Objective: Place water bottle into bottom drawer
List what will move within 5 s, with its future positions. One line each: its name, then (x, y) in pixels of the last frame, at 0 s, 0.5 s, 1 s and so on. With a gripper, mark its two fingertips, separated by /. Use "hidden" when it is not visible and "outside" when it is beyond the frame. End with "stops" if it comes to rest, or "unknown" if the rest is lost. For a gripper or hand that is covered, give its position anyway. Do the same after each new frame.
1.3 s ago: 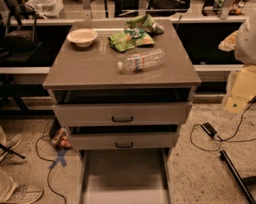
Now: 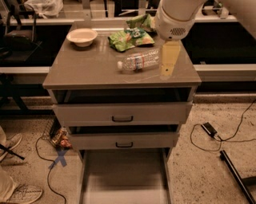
clear plastic water bottle: (142, 61) (142, 61) (143, 61) (145, 63) (144, 62) (153, 60) (163, 69) (173, 83) (175, 87) (167, 107) (157, 124)
robot gripper with yellow fingers: (165, 77)/(162, 64) (154, 74)/(152, 58) (149, 74)/(148, 56) (148, 76)/(147, 58) (149, 72)/(149, 59) (158, 68)/(157, 59) (167, 77)/(165, 69) (176, 92)/(174, 83) (178, 98)/(176, 88) (170, 118)/(169, 109) (161, 135)/(159, 127)

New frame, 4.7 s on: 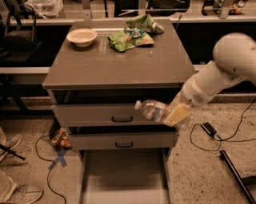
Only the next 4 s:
clear plastic water bottle: (164, 114) (153, 130) (143, 146) (136, 161) (135, 172) (134, 177) (132, 180) (124, 181) (121, 182)
robot gripper with yellow fingers: (168, 125)/(166, 116) (157, 140)/(155, 132) (146, 155)/(144, 148) (138, 170)/(137, 162) (136, 182)/(135, 174) (134, 185)/(134, 177) (130, 187)/(130, 180) (123, 189)/(123, 182) (119, 188)/(120, 182)

